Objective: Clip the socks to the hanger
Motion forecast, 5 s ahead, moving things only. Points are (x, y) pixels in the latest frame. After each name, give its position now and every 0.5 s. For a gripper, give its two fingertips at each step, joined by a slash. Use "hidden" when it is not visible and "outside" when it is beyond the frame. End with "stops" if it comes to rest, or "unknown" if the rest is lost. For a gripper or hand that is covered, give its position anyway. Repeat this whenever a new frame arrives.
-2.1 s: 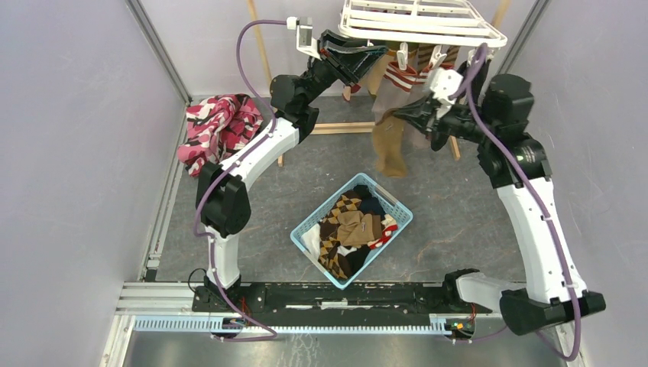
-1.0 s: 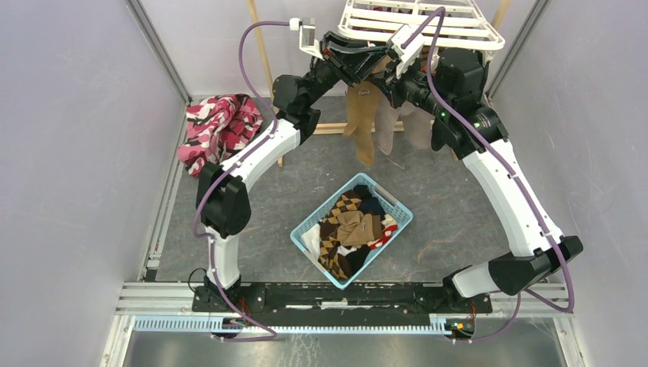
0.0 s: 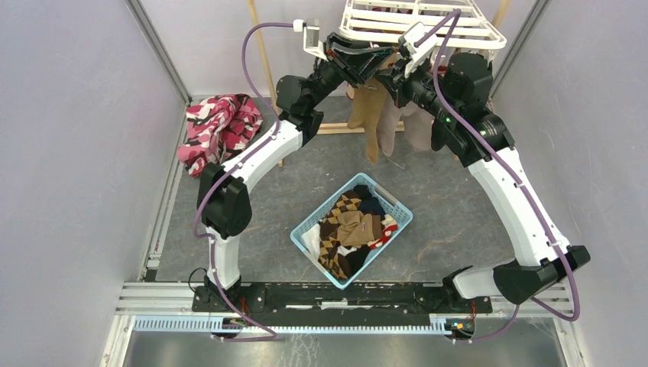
robot's left gripper: (391, 43)/(393, 48) (391, 43)/(393, 47) (391, 43)/(393, 47) (391, 43)/(393, 47) (386, 42)/(393, 55) (370, 39)/(376, 52) (372, 42)/(376, 53) (367, 38)/(371, 49) stops

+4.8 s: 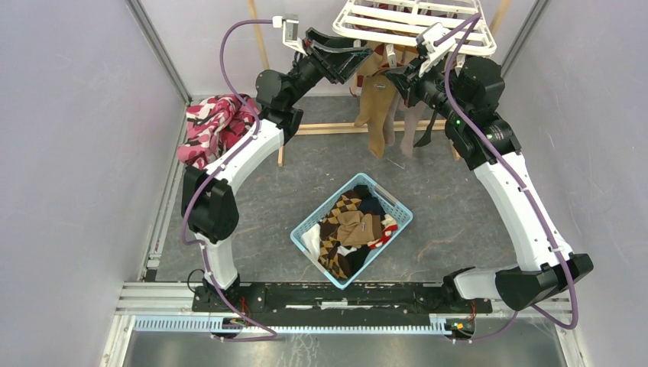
brown sock: (378, 113) (378, 113) (371, 117) (361, 114) (351, 112) (352, 113) (353, 114) (353, 113) (353, 110) stops
robot's right gripper: (389, 71)/(389, 71) (389, 71)/(389, 71) (377, 78)/(377, 78) (358, 79)/(358, 79) (358, 75)/(358, 75) (364, 67)/(364, 67) (363, 77)/(363, 77) (362, 77)/(362, 77) (365, 71)/(365, 71) stops

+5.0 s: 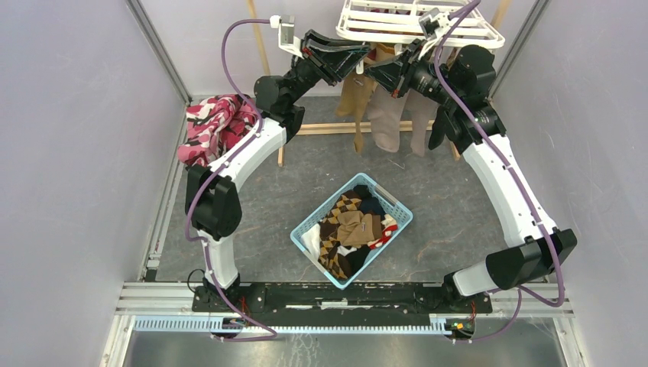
robot's left gripper: (369, 42)/(370, 46) (370, 48)/(371, 52) (370, 50)/(371, 54) (369, 43)/(371, 62) (359, 66)/(363, 86) (324, 108)/(338, 131) (299, 160)/(317, 171) (291, 79)/(315, 98) (302, 35)/(316, 56) (332, 23)/(341, 40) (348, 32)/(349, 34)
robot's right gripper: (367, 68)/(367, 68) (367, 71)/(367, 71) (368, 72)/(368, 72) (369, 73)/(369, 73) (376, 82)/(386, 73) (389, 133)/(408, 103) (411, 183)/(429, 156) (418, 192)/(433, 166) (417, 196)/(430, 170) (416, 199)/(428, 172) (415, 202)/(427, 175)

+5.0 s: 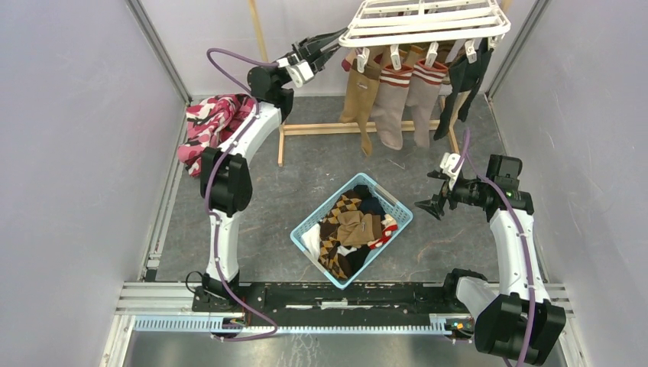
brown sock: (361, 103) (361, 109) (359, 116) (400, 125) (418, 125) (440, 113) (450, 111) (454, 112) (444, 116) (426, 123) (407, 127)
white clip hanger: (425, 17) (418, 21) (396, 21) (402, 25) (402, 25) (400, 24) (399, 22) (400, 20) (400, 21) (401, 24) (401, 27)
robot's left gripper: (349, 33)/(350, 35) (347, 37)/(348, 39) (335, 42)/(336, 44) (369, 60)/(370, 62) (403, 71)/(403, 73) (421, 72)/(421, 74) (445, 70)/(444, 77) (452, 99)/(451, 113) (374, 146)/(387, 181) (332, 194)/(345, 205) (349, 211)/(362, 229)
robot's right gripper: (415, 202)/(427, 175) (420, 197)/(432, 169) (425, 187)/(439, 157) (436, 155)/(455, 121) (446, 96)/(471, 71) (470, 71)/(503, 51) (484, 79)/(517, 69) (475, 104)/(506, 91) (443, 173)/(462, 144) (401, 224)/(404, 193) (395, 221)/(400, 192)

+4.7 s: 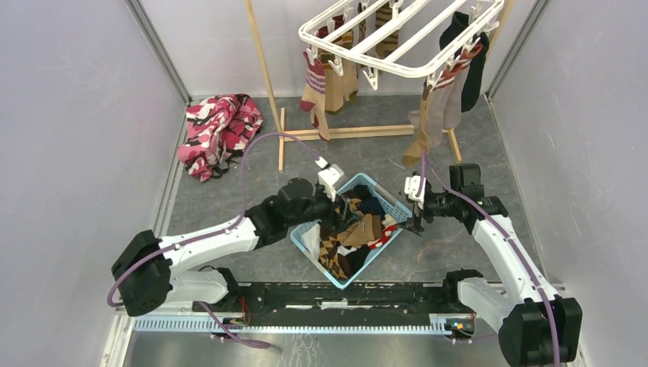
brown sock: (420, 128) (396, 127) (373, 127) (363, 126) (361, 127) (373, 128) (384, 130) (394, 127) stops
brown sock: (357, 228) (357, 224) (355, 219) (345, 209) (335, 200) (342, 214) (349, 228) (363, 231) (363, 226) stops
robot's left gripper: (345, 202)/(360, 216) (347, 217)/(352, 223) (346, 196)/(346, 196) (335, 193)/(335, 193) (330, 190)/(330, 190) (333, 188)/(333, 188) (325, 189)/(332, 195) (305, 197)/(317, 223) (343, 213)/(346, 241) (353, 216)/(348, 237) (358, 214)/(355, 221)
robot's right gripper: (395, 224)/(399, 195) (395, 222)/(400, 193) (393, 227)/(395, 196) (367, 230)/(360, 198) (358, 229)/(357, 200) (349, 225)/(348, 220) (365, 238)/(365, 238) (373, 222)/(373, 222) (371, 215)/(371, 215) stops

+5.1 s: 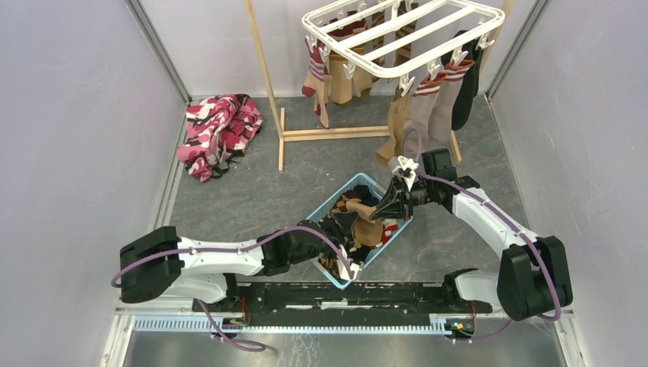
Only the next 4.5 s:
brown sock: (366, 223) (363, 223) (362, 223) (361, 222) (359, 219) (357, 217) (357, 215) (357, 214) (358, 204) (359, 187)
robot's left gripper: (358, 214)/(356, 219) (354, 212)/(355, 218) (327, 201)/(341, 216) (348, 216)/(352, 220) (346, 206)/(346, 206) (342, 198)/(342, 198) (348, 192)/(348, 192) (337, 204)/(333, 194) (318, 189)/(329, 216) (317, 123)/(335, 146)
robot's right gripper: (369, 216)/(369, 216) (369, 215)/(369, 215) (370, 215)/(370, 215) (370, 216)/(370, 216) (375, 211)/(373, 196) (375, 219)/(366, 188) (359, 198)/(356, 181) (359, 187)/(359, 187) (363, 191)/(363, 191) (364, 158)/(364, 158)

